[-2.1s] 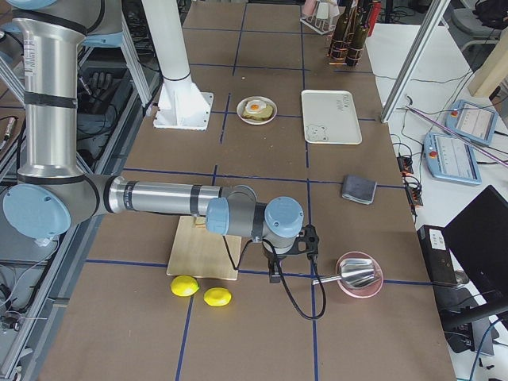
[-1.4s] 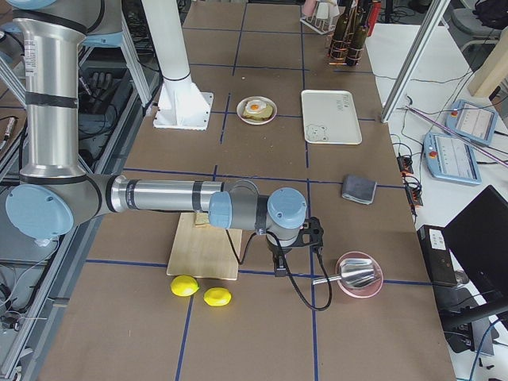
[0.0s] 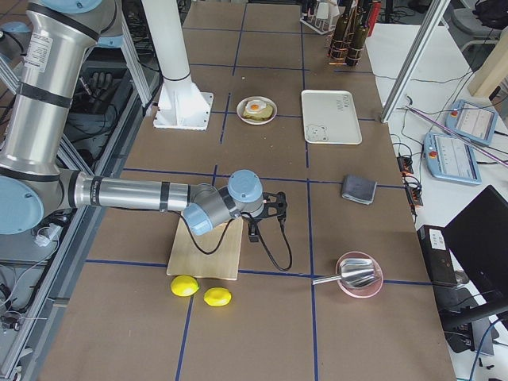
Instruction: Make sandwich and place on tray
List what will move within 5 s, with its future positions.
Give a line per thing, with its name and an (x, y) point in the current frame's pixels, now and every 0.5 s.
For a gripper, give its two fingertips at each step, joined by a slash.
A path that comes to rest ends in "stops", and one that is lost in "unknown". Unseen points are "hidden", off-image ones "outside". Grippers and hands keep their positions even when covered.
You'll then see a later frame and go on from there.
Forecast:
plain bread slice: hidden (209, 216) (209, 216) (209, 216) (209, 216) (209, 212) (209, 208) (215, 200) (232, 183) (250, 166) (257, 143)
robot's right gripper: (257, 210)/(256, 235) (232, 207)/(229, 230) (219, 213)/(217, 235) (214, 212)/(212, 234) (212, 218)/(211, 231) (211, 219)/(210, 229) (211, 219)/(211, 224) (211, 209)/(211, 213) (221, 195)/(221, 197) (248, 170)/(248, 172) (276, 130)/(276, 132)

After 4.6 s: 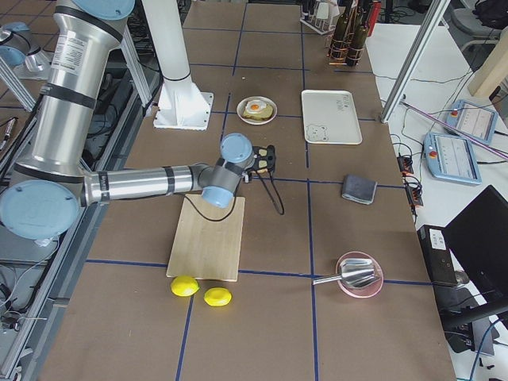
plain bread slice: (253, 164) (258, 138) (263, 113) (265, 102) (263, 104) stops
robot's left gripper: (310, 15)/(305, 21) (310, 16)/(305, 21) (310, 16)/(305, 21) (310, 16)/(305, 21) (310, 16)/(305, 21) (309, 21)/(305, 26) (301, 40)/(299, 45) (284, 67)/(283, 73) (266, 86)/(265, 91) (257, 97)/(256, 101) (256, 100)/(256, 101)
robot's right gripper: (254, 164)/(254, 166) (277, 124)/(277, 126) (265, 105)/(265, 107) (262, 106)/(261, 108) (258, 108)/(258, 109) (263, 104)/(261, 115) (282, 110)/(280, 127) (294, 130)/(297, 147) (307, 156)/(312, 175) (311, 167)/(316, 188) (311, 169)/(316, 189)

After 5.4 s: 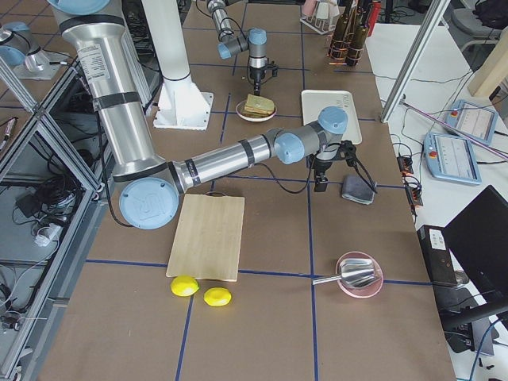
plain bread slice: (260, 103) (262, 105) (277, 102) (301, 95) (321, 92) (335, 97) (338, 102) (337, 106) stops
round white plate: (256, 110) (259, 111) (273, 108) (296, 100) (316, 98) (332, 104) (335, 109) (333, 113) stops
bread slice with fried egg: (257, 110) (259, 112) (274, 108) (297, 101) (317, 98) (332, 103) (334, 108) (333, 113) stops
robot's left gripper: (256, 102)/(256, 102) (257, 102)/(257, 102) (266, 93)/(266, 93) (287, 82)/(287, 83) (302, 89)/(303, 89) (316, 98)/(316, 98) (315, 100)/(318, 100) (300, 88)/(309, 89) (303, 59)/(305, 65) (312, 25)/(309, 34) outside/(301, 8)
robot's right gripper: (312, 169)/(316, 190) (312, 169)/(317, 190) (311, 177)/(317, 198) (313, 206)/(320, 229) (308, 230)/(316, 256) (304, 236)/(310, 262) (303, 235)/(309, 262) (303, 236)/(309, 262) (301, 238)/(306, 264) (298, 241)/(303, 268) (298, 242)/(302, 270)

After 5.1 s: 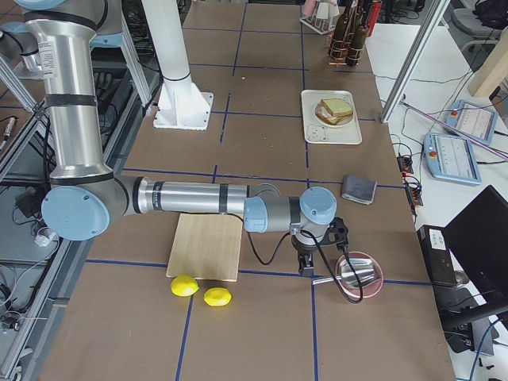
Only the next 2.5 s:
robot's left gripper: outside/(297, 4) outside/(289, 4) outside/(287, 1) outside stops
robot's right gripper: (298, 242)/(302, 270) (297, 238)/(299, 267) (290, 242)/(291, 271) (285, 246)/(284, 275) (286, 246)/(285, 275) (288, 245)/(288, 275)

